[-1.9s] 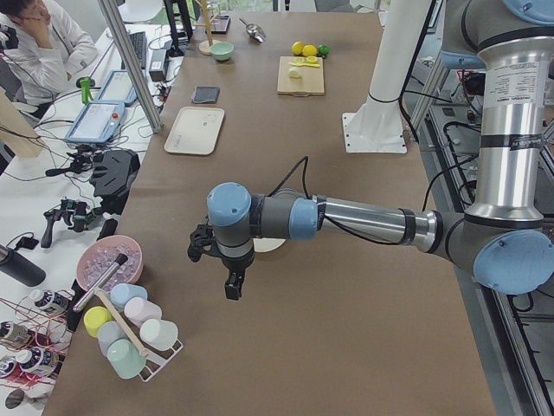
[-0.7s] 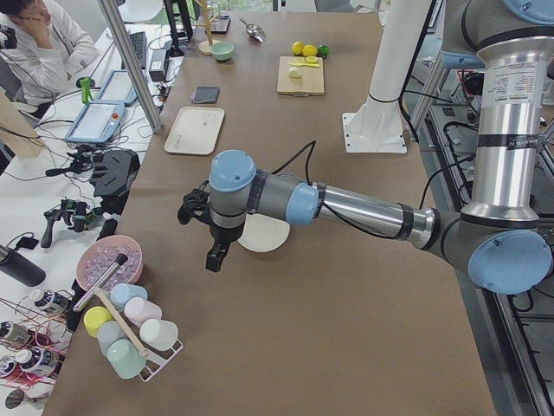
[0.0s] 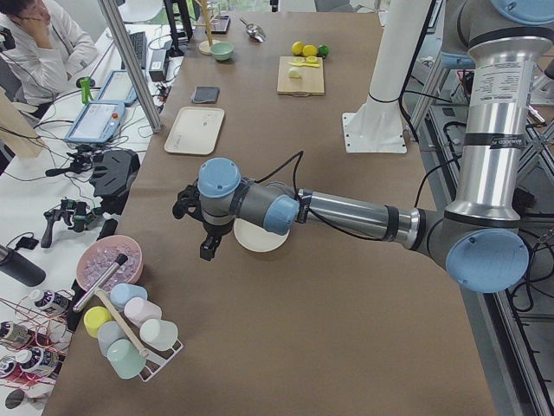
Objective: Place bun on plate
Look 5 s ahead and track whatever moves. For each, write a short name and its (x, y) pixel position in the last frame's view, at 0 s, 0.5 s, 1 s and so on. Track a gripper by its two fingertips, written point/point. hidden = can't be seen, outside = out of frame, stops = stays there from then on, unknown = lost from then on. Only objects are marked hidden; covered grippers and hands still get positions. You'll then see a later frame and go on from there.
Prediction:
round cream plate: (261, 231) (261, 231) (262, 228) (262, 225) (262, 222) (261, 218) (261, 191) (262, 146) (265, 129) (269, 126) (270, 126)
robot's left gripper: (211, 255)/(226, 229) (224, 262)/(237, 238) (236, 267)/(245, 244) (247, 265)/(254, 241) (252, 263)/(258, 243) (255, 251)/(257, 246) (244, 216)/(245, 215) (254, 161)/(254, 160) (268, 140)/(268, 139) (268, 144)/(268, 133) (243, 149)/(243, 128)
robot's right gripper: (273, 15)/(271, 8) (274, 36)/(273, 28) (275, 43)/(274, 35) (275, 43)/(274, 35) (275, 42)/(275, 35) (275, 42)/(275, 35) (275, 42)/(275, 35) (275, 42)/(275, 35) (275, 42)/(274, 35) (275, 43)/(275, 36) (277, 52)/(279, 45)

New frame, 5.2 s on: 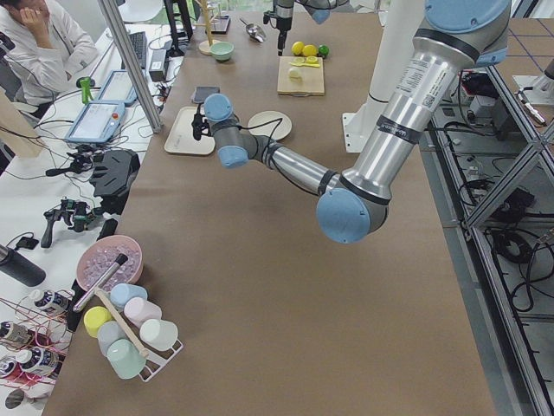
pale bun: (294, 73) (294, 73) (294, 73) (294, 73) (292, 76) (290, 80) (287, 83) (280, 95) (275, 109) (270, 124) (268, 128)
robot's left gripper: (230, 154)/(231, 132) (193, 189)/(201, 166) (179, 212)/(192, 190) (179, 212)/(192, 190) (179, 213)/(192, 190) (179, 215)/(191, 193) (176, 245)/(190, 219) (195, 287)/(207, 258) (199, 292)/(211, 264) (200, 291)/(212, 263) (204, 297)/(215, 268)
robot's right gripper: (279, 57)/(281, 50) (285, 69)/(288, 60) (289, 75)/(292, 66) (290, 79)/(292, 71) (290, 80)/(291, 76) (289, 82)/(290, 81) (281, 89)/(282, 88) (276, 98)/(277, 97) (267, 119)/(269, 117) (266, 125)/(270, 118) (263, 123)/(269, 113)

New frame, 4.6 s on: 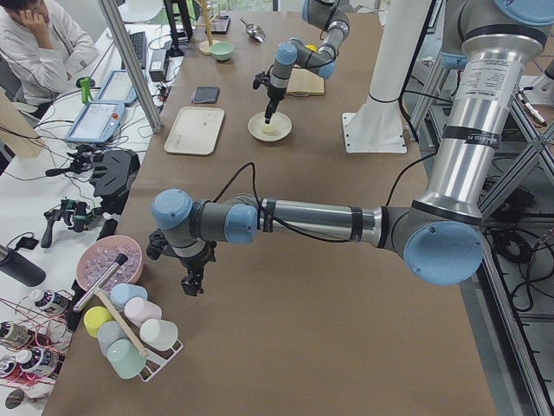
robot's left gripper: (200, 291)/(212, 263) (208, 301)/(218, 272) (213, 292)/(221, 263) (211, 288)/(220, 259) (210, 290)/(219, 261) (209, 291)/(218, 261) (210, 291)/(219, 262) (211, 293)/(220, 263) stops
robot's right gripper: (266, 126)/(271, 116) (260, 120)/(266, 110) (245, 93)/(251, 85) (242, 58)/(245, 49) (247, 24)/(247, 15) (270, 6)/outside (284, 8)/(283, 2) (286, 8)/(286, 2) (285, 4)/outside (282, 3)/outside (279, 5)/outside

